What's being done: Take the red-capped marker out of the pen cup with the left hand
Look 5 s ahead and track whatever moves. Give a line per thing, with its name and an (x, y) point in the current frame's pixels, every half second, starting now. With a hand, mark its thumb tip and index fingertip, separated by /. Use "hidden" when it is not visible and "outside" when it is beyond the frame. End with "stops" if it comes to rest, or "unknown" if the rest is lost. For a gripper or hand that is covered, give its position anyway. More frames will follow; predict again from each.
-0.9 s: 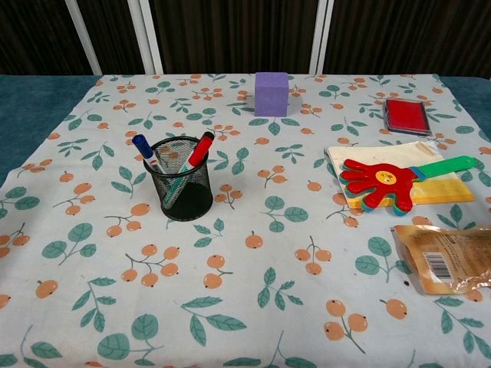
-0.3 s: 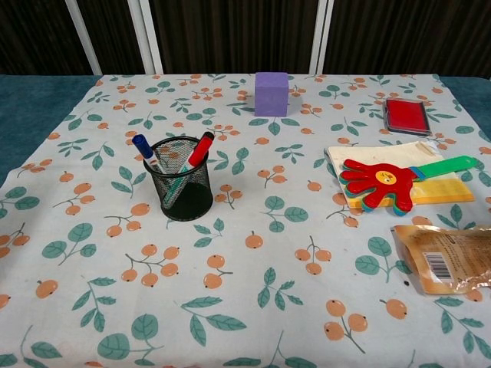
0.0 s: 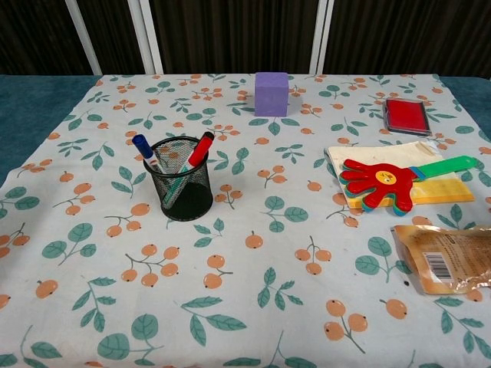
blue-capped marker: (160, 169) (160, 169) (160, 169) (160, 169) (160, 169) (161, 170) (162, 170) (162, 170) (170, 169) (174, 170) (179, 170)
left robot hand: outside outside (0, 117)/(28, 85) (84, 110)/(118, 83) (125, 125)/(150, 102) (160, 145)/(182, 122) (181, 159)/(197, 139) (185, 161)/(199, 141) (194, 162)/(209, 143) (195, 163)/(209, 142) (197, 166)/(209, 144)

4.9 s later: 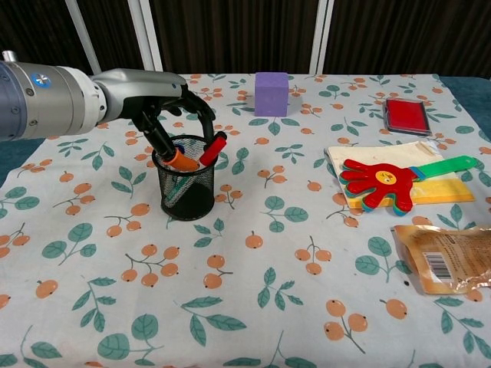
red-capped marker: (194, 172) (192, 172) (189, 173) (190, 171) (191, 160) (169, 68) (105, 72) (71, 122) (89, 171) (109, 171) (137, 168)
blue-capped marker: (179, 170) (177, 172) (174, 174) (169, 176) (175, 176) (184, 173) stops
left robot hand: (197, 166)/(209, 144) (197, 161)/(208, 143) (197, 158)/(204, 143) (196, 157)/(201, 142) (193, 142)/(198, 127) (161, 35)/(167, 19) (85, 36)/(89, 16) (48, 89)/(53, 70) (74, 141)/(80, 125) (99, 143)/(106, 127) (115, 146)/(136, 128)

